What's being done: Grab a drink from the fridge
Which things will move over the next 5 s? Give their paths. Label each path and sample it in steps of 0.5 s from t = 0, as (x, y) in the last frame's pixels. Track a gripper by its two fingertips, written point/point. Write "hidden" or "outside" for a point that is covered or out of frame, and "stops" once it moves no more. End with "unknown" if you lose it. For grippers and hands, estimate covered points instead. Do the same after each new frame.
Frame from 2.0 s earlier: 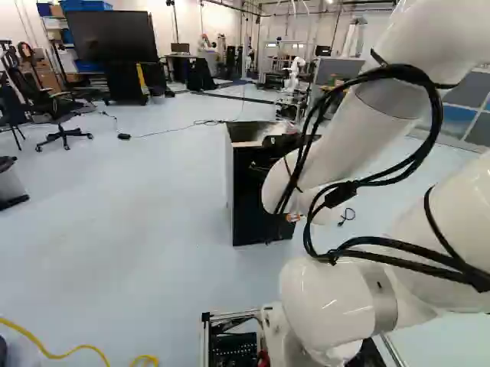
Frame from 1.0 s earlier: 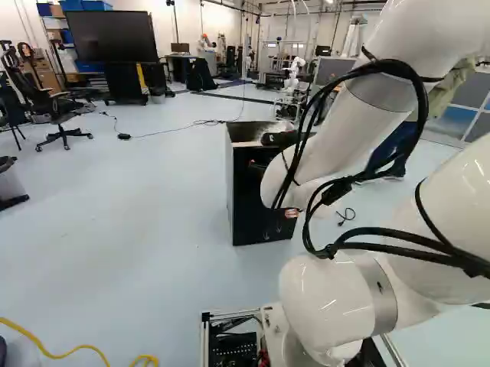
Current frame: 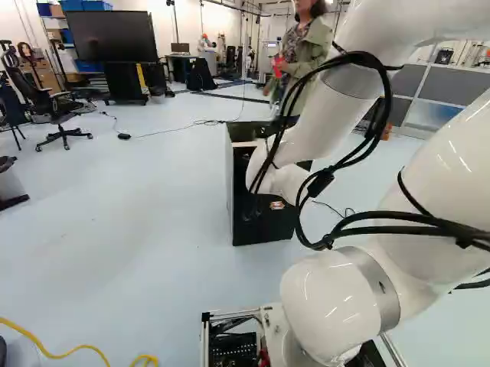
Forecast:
robot's right gripper: (247, 157)/(279, 159) (247, 154)/(279, 159) (247, 150)/(279, 158) (240, 157)/(272, 165) (232, 165)/(264, 172) (225, 164)/(257, 171) (219, 160)/(250, 169) (213, 156)/(244, 165) (210, 150)/(238, 162) (211, 146)/(237, 159) (214, 145)/(238, 161)

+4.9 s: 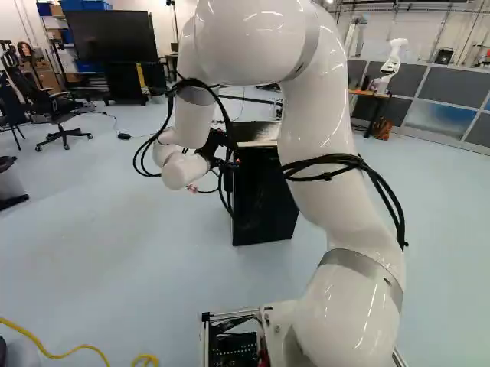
robot's right gripper: (213, 146)/(238, 161) (217, 148)/(239, 164) (219, 154)/(240, 170) (221, 154)/(241, 171) (221, 156)/(243, 168) (220, 157)/(243, 167) (222, 156)/(244, 166) (225, 155)/(247, 165) (229, 154)/(250, 164) (232, 153)/(254, 164) (235, 154)/(257, 165)

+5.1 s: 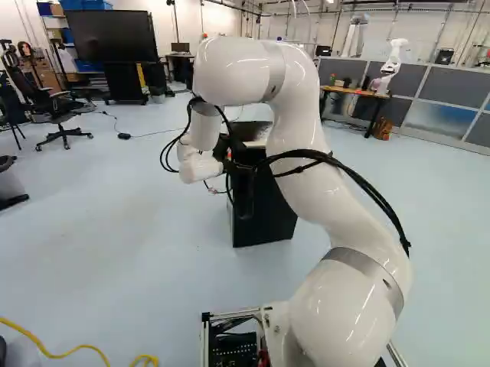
black mini fridge door: (269, 194) (271, 198) (273, 202) (273, 203) (273, 203) (273, 203) (277, 208) (282, 212) (289, 215) (295, 218) (304, 221)
robot's right gripper: (235, 156)/(257, 166) (235, 162)/(259, 171) (235, 165)/(260, 173) (235, 165)/(261, 173) (242, 163)/(267, 172) (250, 165)/(276, 174) (259, 171)/(286, 180) (264, 180)/(294, 188) (278, 188)/(311, 196) (296, 195)/(332, 204) (308, 205)/(349, 212)

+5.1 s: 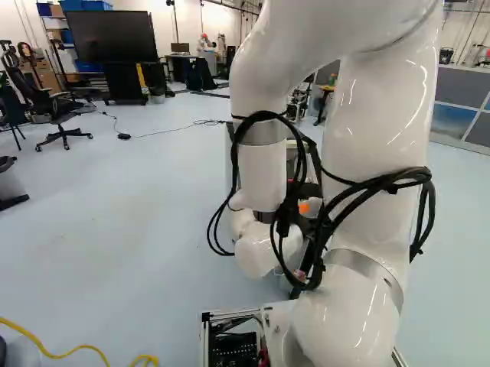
black mini fridge door: (305, 221) (308, 221) (310, 222) (312, 222) (312, 222) (313, 222) (314, 222) (318, 222) (322, 222) stops
robot's right gripper: (309, 207)/(350, 213) (310, 207)/(351, 213) (310, 202)/(349, 213) (313, 195)/(349, 210) (318, 189)/(350, 208) (324, 186)/(351, 206) (329, 183)/(353, 205) (339, 182)/(360, 204) (350, 180)/(367, 204) (352, 179)/(368, 203) (340, 181)/(360, 204)

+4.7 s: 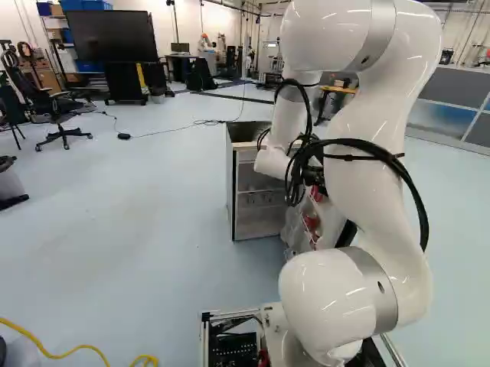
black mini fridge door: (322, 222) (322, 222) (322, 222) (323, 222) (325, 221) (329, 220) (333, 219) (336, 218) stops
robot's right gripper: (348, 180)/(366, 203) (336, 181)/(358, 204) (335, 184)/(355, 205) (338, 183)/(357, 205) (344, 183)/(361, 205) (349, 184)/(363, 206) (355, 182)/(366, 205) (359, 180)/(369, 203) (355, 184)/(369, 207) (339, 179)/(363, 199) (318, 175)/(349, 188)

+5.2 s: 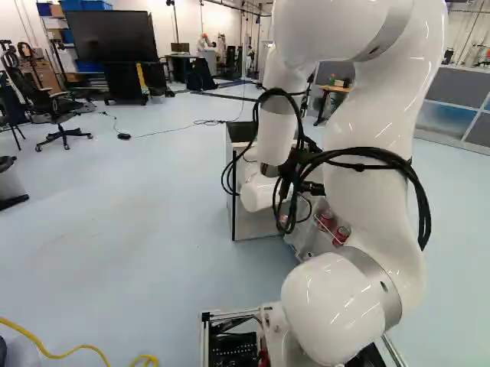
robot's right gripper: (308, 173)/(340, 183) (286, 171)/(318, 175) (270, 175)/(301, 174) (256, 180)/(285, 176) (253, 182)/(281, 177) (255, 182)/(284, 177) (264, 182)/(292, 179) (274, 181)/(303, 180) (285, 180)/(313, 182) (296, 179)/(323, 184) (301, 179)/(328, 187)

